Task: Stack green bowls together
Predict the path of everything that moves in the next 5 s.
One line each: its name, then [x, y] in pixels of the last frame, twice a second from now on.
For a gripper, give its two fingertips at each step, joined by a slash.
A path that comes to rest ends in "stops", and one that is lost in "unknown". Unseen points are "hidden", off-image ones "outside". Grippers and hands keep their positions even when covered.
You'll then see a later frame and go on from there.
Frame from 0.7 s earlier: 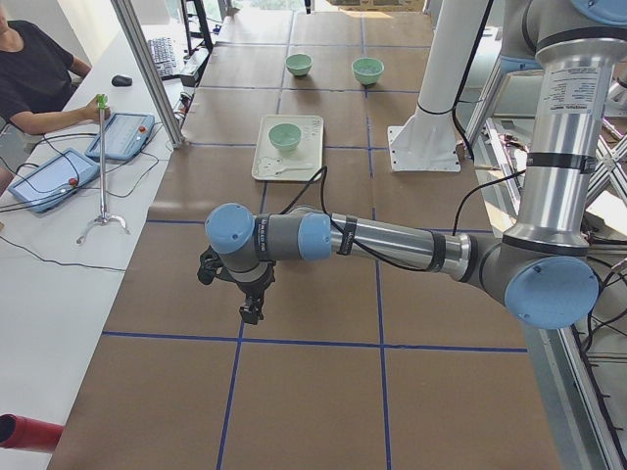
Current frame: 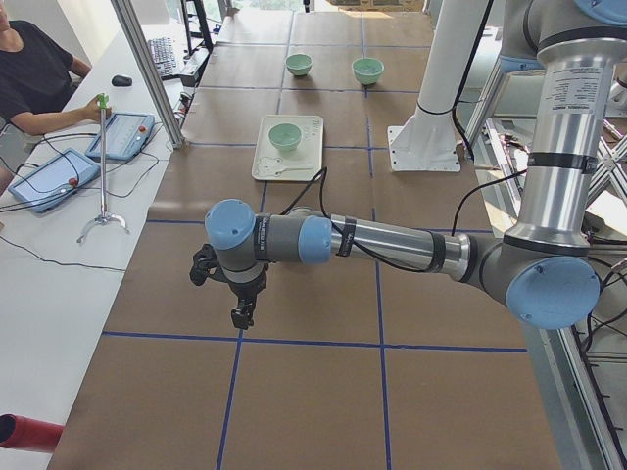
green bowl: [299, 65] [299, 65] [299, 65] [299, 65] [295, 69] [291, 75] [287, 80] [284, 95] [283, 108] [281, 119] [283, 126]
left gripper: [237, 326]/[245, 328] [236, 313]/[243, 315] [235, 300]/[242, 303] [234, 299]/[241, 302] [244, 289]/[250, 291] [255, 277]/[261, 279] [266, 265]/[272, 267] [273, 266]/[279, 268] [274, 260]/[279, 262] [273, 253]/[278, 254] [272, 244]/[277, 245]
right gripper: outside outside [295, 50]/[295, 46] [297, 61]/[297, 56] [295, 66]/[295, 62] [293, 71]/[293, 67] [291, 75]/[291, 71] [289, 91]/[291, 87] [288, 104]/[290, 100] [286, 115]/[288, 111] [288, 120]/[291, 116]

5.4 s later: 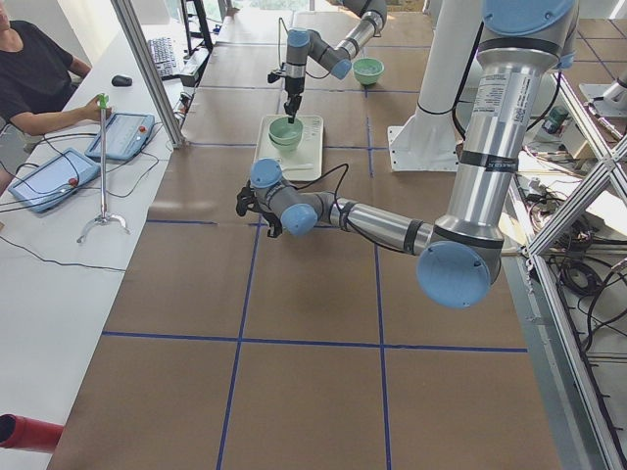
left gripper: [270, 236]/[275, 237] [276, 192]/[281, 192] [282, 148]/[286, 148] [284, 136]/[289, 135] [286, 136]/[291, 135] [272, 158]/[278, 158] [259, 180]/[264, 182] [249, 217]/[255, 220] [243, 275]/[251, 277] [240, 325]/[248, 328] [247, 329]/[256, 331]
right gripper: [290, 123]/[293, 120] [288, 103]/[291, 100] [287, 82]/[289, 79] [287, 72]/[289, 69] [289, 67]/[291, 64] [287, 57]/[289, 54] [285, 48]/[287, 45] [286, 37]/[288, 34] [292, 24]/[293, 21] [297, 13]/[297, 10] [296, 13]/[296, 10]

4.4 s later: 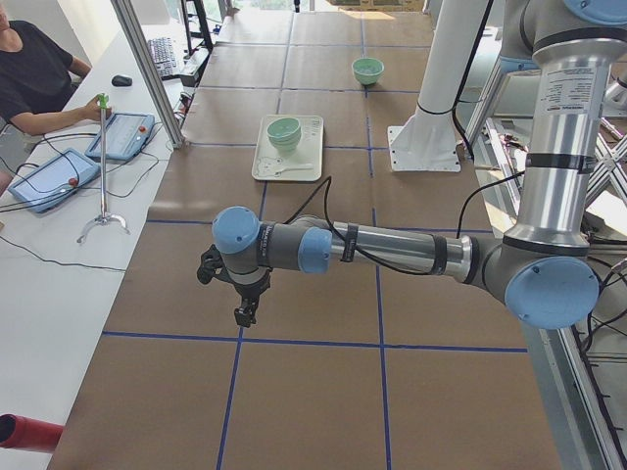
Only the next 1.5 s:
left gripper: [239, 324]/[247, 327] [246, 328]/[255, 330] [251, 331]/[261, 333] [251, 331]/[261, 333]

